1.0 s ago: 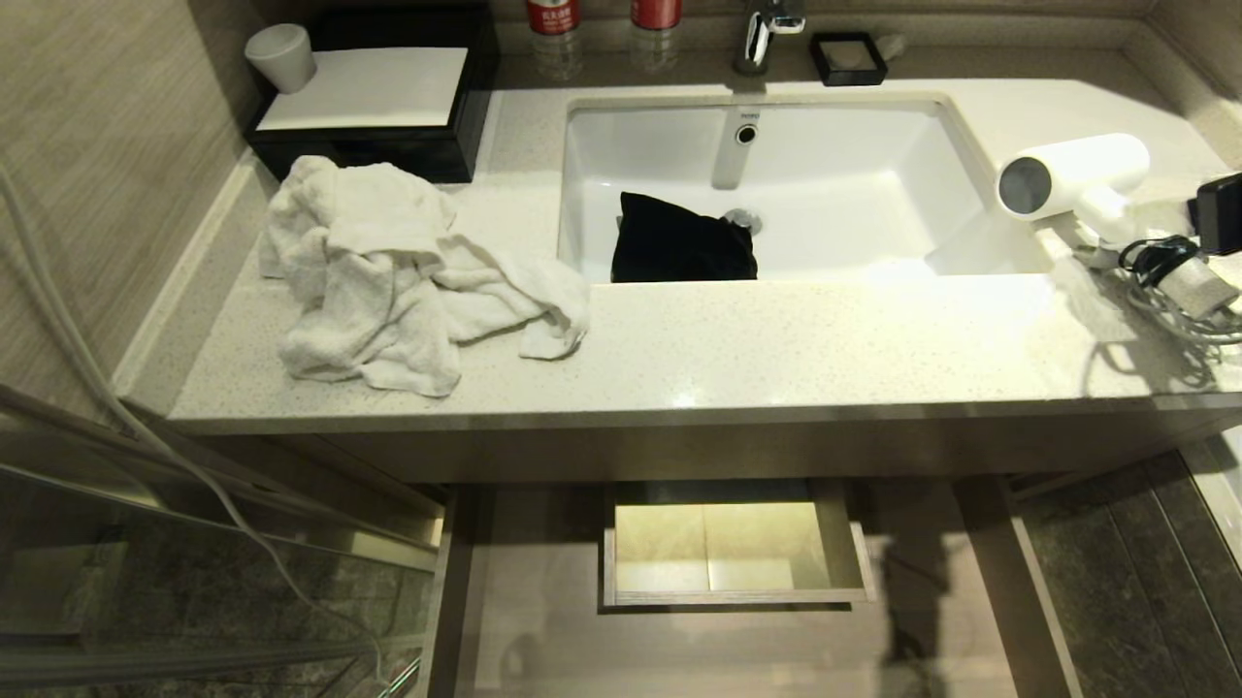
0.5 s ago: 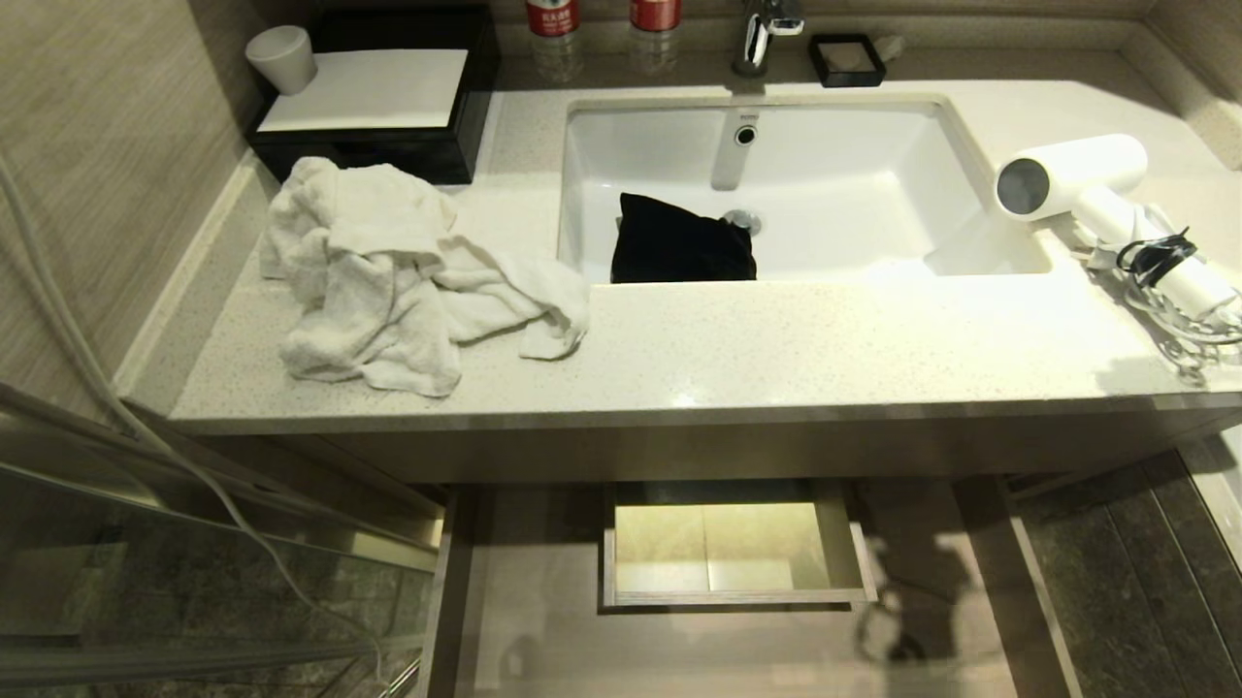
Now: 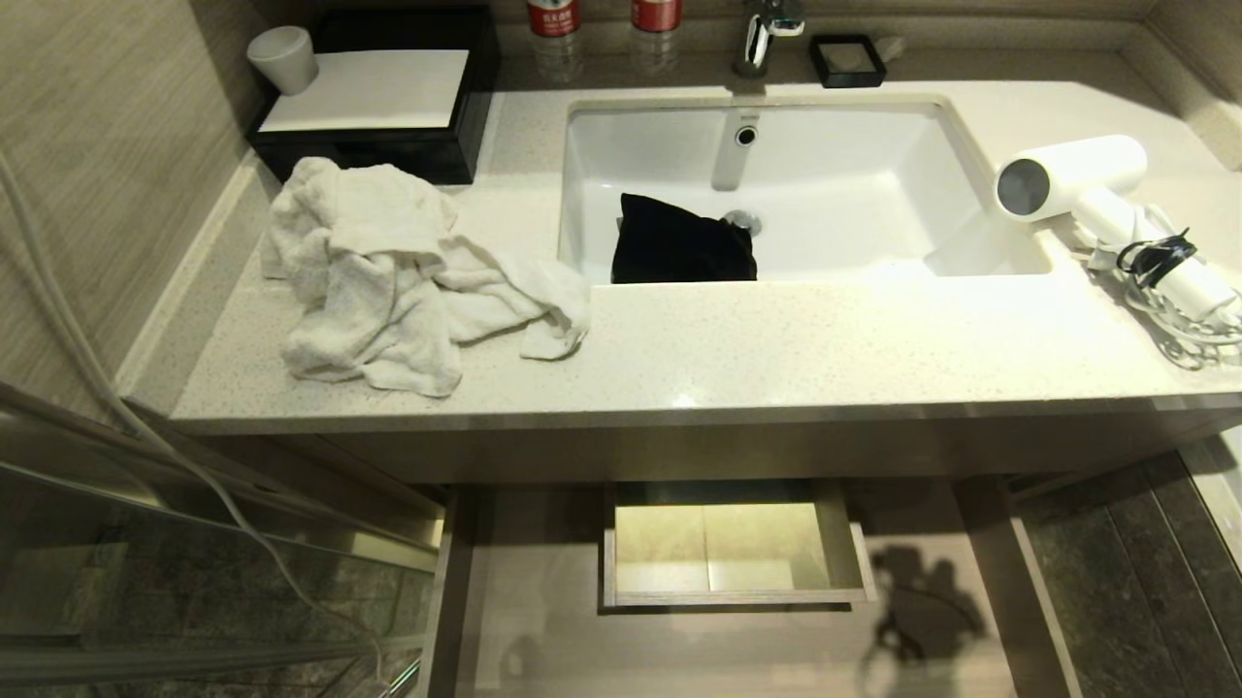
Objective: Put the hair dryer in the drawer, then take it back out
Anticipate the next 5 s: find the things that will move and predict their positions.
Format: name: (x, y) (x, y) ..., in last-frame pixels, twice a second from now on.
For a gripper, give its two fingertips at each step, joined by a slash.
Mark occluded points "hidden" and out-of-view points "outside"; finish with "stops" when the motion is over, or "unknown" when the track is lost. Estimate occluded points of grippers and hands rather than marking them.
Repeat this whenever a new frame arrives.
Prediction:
wooden drawer: (745, 613) (745, 604) (741, 558) (737, 514) (736, 489) (740, 483) (745, 477) (754, 474) (765, 482) (774, 499) (779, 507)

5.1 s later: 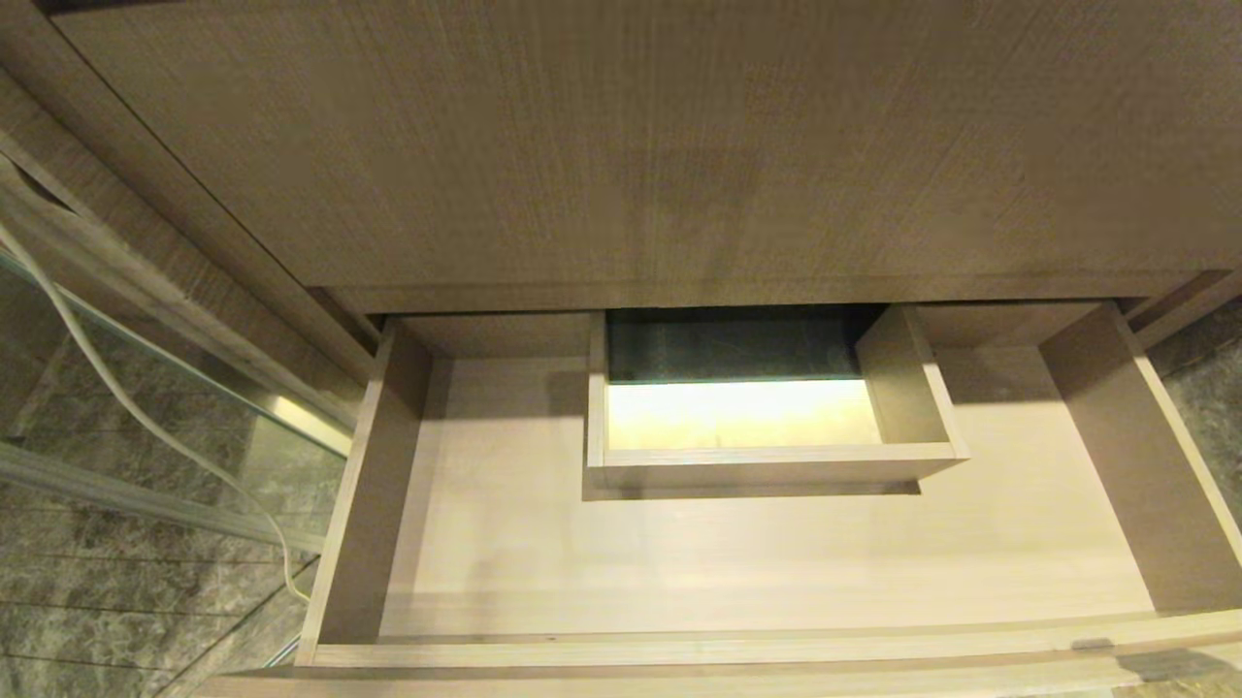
wooden drawer: (780, 508) (780, 508) (777, 500) (769, 451) (761, 345) stops
robot's right gripper: outside outside outside (1184, 557)/(1187, 557) (1195, 390)/(1199, 390) (1225, 438)/(1229, 438) outside outside outside stops

